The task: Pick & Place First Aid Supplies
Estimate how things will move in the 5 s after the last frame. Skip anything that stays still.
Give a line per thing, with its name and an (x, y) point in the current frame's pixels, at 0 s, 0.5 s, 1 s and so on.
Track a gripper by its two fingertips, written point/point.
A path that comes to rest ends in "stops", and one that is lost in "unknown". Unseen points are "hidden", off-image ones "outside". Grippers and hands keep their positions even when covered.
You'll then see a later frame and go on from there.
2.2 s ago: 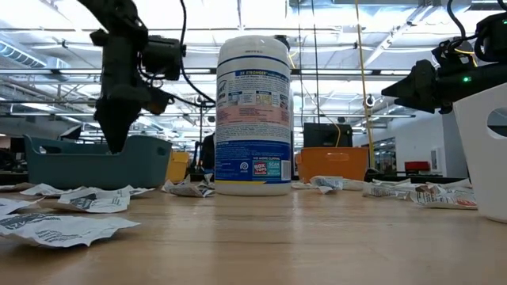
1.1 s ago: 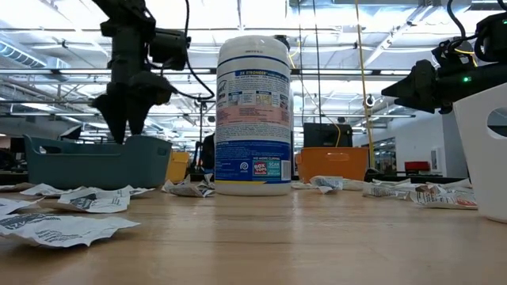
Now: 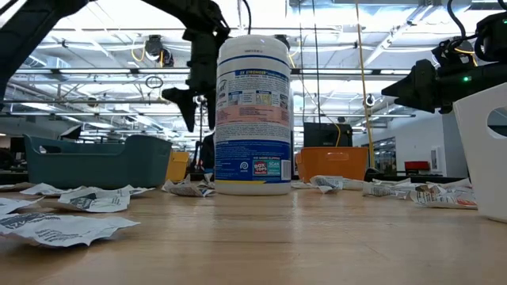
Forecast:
small white packet: (209, 180) (209, 180) (209, 180) (210, 180) (210, 157) (196, 130) (154, 124) (121, 127) hidden hidden hidden
robot's left gripper: (190, 131)/(210, 129) (191, 156)/(211, 156) (194, 174)/(213, 175) (207, 174)/(207, 174) (208, 154)/(208, 154) (203, 121)/(203, 121) (147, 119)/(147, 119) (117, 139)/(117, 139) (110, 164)/(110, 164) (107, 160)/(116, 158) (113, 137)/(121, 131)

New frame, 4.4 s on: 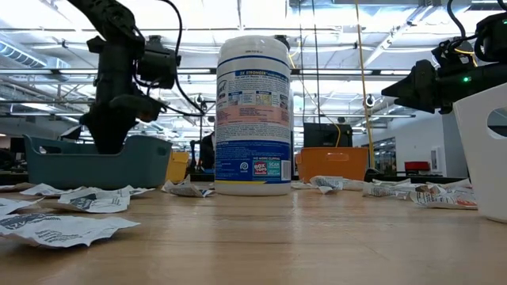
robot's left gripper: (108, 163)/(114, 162) (114, 141)/(125, 136) (125, 129)/(127, 122) (181, 130)/(192, 124) (193, 148)/(213, 145) (205, 171)/(231, 169) (203, 185)/(231, 184) (205, 186)/(223, 186) (211, 186)/(213, 186) (210, 184)/(210, 184) (212, 175)/(213, 175)

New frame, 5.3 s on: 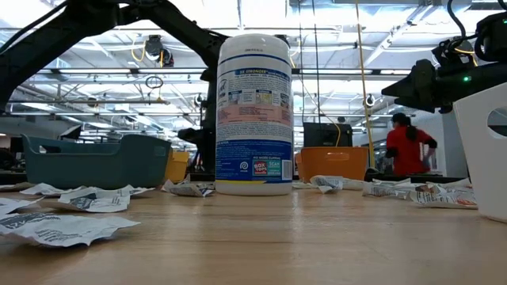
robot's left gripper: (208, 172)/(217, 171) (209, 181)/(223, 179) (217, 185)/(217, 184) (215, 161)/(216, 161) (215, 129)/(215, 129) (179, 107)/(179, 107) (105, 119)/(105, 119) (88, 159)/(88, 159) (84, 151)/(96, 150) (107, 128)/(118, 130) (166, 123)/(179, 126)

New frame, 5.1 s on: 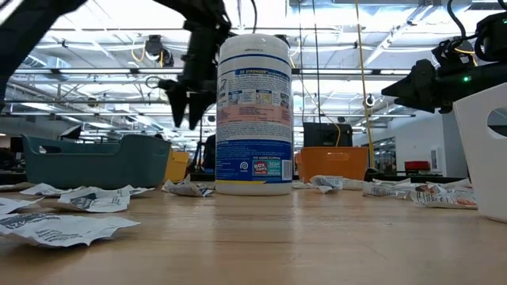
small white packet: (189, 182) (189, 182) (189, 182) (189, 182) (189, 178) (195, 158) (187, 128) (133, 125) (116, 148) hidden hidden
robot's left gripper: (175, 126)/(188, 129) (184, 148)/(197, 151) (183, 163)/(201, 167) (179, 177)/(197, 181) (192, 182)/(196, 183) (201, 167)/(202, 167) (201, 125)/(201, 125) (141, 123)/(141, 123) (124, 155)/(124, 155) (122, 164)/(122, 163) (131, 144)/(149, 139)

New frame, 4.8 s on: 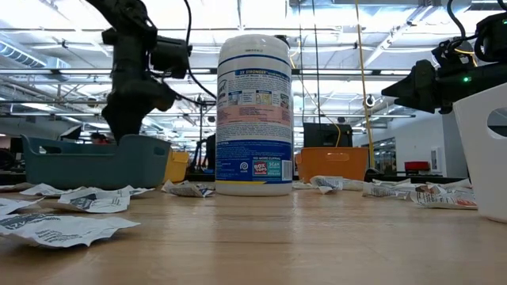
small white packet: (210, 185) (210, 185) (210, 185) (211, 185) (211, 185) hidden hidden hidden hidden hidden (107, 153)
robot's left gripper: (124, 152)/(131, 148) (139, 136)/(163, 132) (177, 129)/(203, 128) (196, 152)/(223, 153) (198, 184)/(225, 187) (212, 189)/(218, 189) (218, 168)/(218, 168) (222, 126)/(222, 126) (171, 123)/(171, 123) (123, 142)/(123, 142) (111, 156)/(115, 154)

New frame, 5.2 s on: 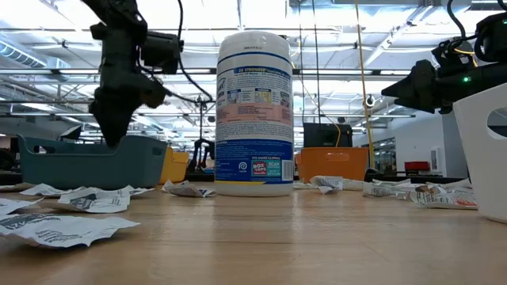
disinfecting wipes canister: (254, 115) (254, 115) (254, 115) (260, 115) (266, 114) stops
small white packet: (174, 187) (174, 187) (174, 187) (174, 187) (175, 187) (176, 187) (177, 188) (173, 184) (152, 164) (131, 143) (111, 144)
robot's left gripper: (112, 148)/(119, 144) (152, 119)/(130, 109) (180, 115)/(162, 103) (188, 140)/(171, 130) (194, 166)/(177, 160) (197, 182)/(180, 182) (196, 185)/(183, 185) (185, 185)/(184, 185) (187, 122)/(187, 122) (149, 121)/(149, 121) (116, 156)/(116, 155)

